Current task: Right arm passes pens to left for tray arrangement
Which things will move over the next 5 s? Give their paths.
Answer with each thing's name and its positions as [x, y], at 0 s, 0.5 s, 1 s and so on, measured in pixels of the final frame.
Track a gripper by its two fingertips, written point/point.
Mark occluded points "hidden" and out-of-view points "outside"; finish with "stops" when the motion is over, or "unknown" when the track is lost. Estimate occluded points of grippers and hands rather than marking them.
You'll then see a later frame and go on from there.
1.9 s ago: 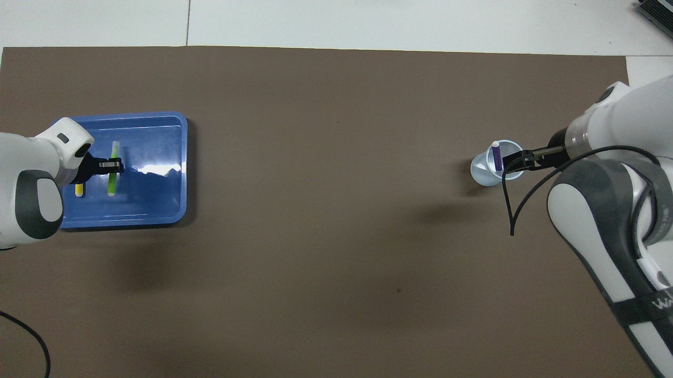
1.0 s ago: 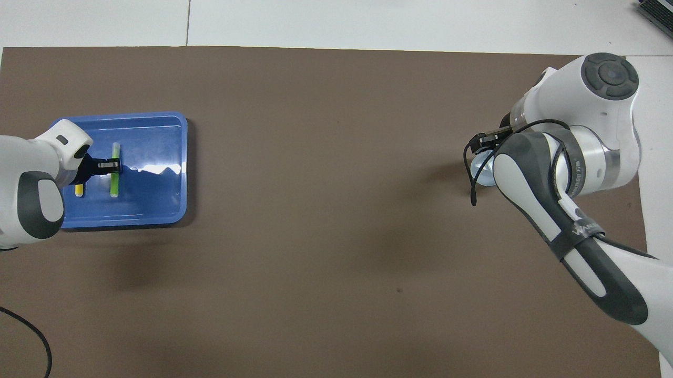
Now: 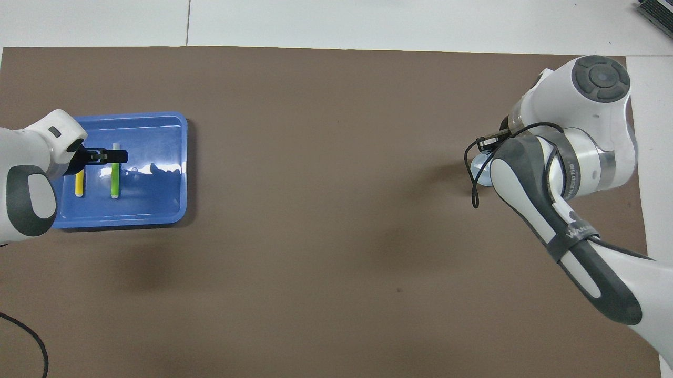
purple pen: hidden hidden hidden [524, 155] [481, 165] [396, 174] [319, 161] [311, 159] stops
robot's left gripper: [123, 154]/[85, 154] [116, 140]/[76, 139] [120, 146]/[81, 146] [165, 155]/[132, 177] [193, 154]/[174, 190] [224, 150]/[213, 190] [248, 146]/[246, 185] [264, 140]/[267, 177] [299, 141]/[304, 179] [308, 150]/[312, 172] [307, 155]/[310, 169]
robot's right gripper: [499, 147]/[487, 150] [501, 146]/[493, 148] [507, 146]/[500, 148] [541, 137]/[531, 139] [494, 148]/[485, 147] [416, 158]/[409, 153] [339, 151]/[333, 144] [332, 150]/[326, 143] stops

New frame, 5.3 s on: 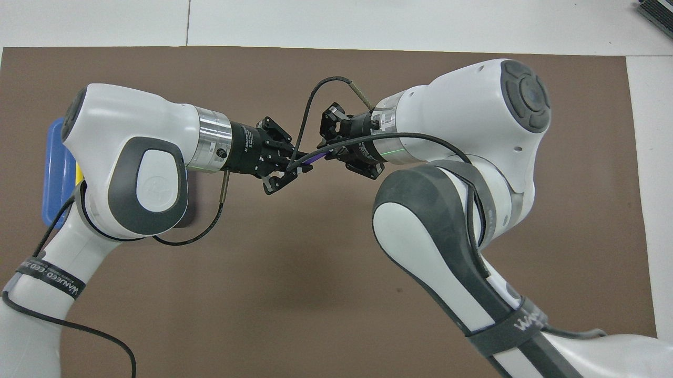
purple pen: [312, 159] [312, 159] [290, 172] [266, 186] [234, 191] [196, 181] [163, 165] [151, 162] [152, 165] [158, 174] [158, 174]
robot's left gripper: [307, 157]/[308, 165] [306, 156]/[307, 164] [292, 158]/[291, 167] [272, 181]/[268, 188] [245, 189]/[239, 194] [201, 179]/[193, 181] [155, 159]/[147, 160] [153, 158]/[145, 159] [156, 164]/[149, 164] [162, 171]/[155, 172] [162, 171]/[153, 172]
robot's right gripper: [328, 154]/[322, 146] [327, 154]/[321, 147] [350, 158]/[321, 120] [445, 150]/[404, 129] [575, 160]/[526, 156] [610, 182]/[558, 183] [608, 184]/[556, 183] [608, 185]/[556, 185] [619, 185]/[568, 183] stops

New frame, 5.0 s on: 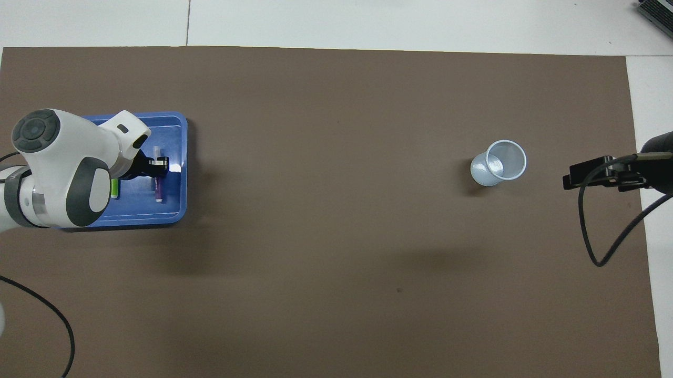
robot's left gripper: [162, 172]/[154, 172] [166, 170]/[142, 172] [170, 169]/[138, 171] [167, 159]/[131, 162] [149, 126]/[109, 129] [141, 123]/[98, 125] [132, 139]/[82, 139] [104, 162]/[48, 166] [82, 190]/[21, 196] [52, 183]/outside [56, 190]/outside

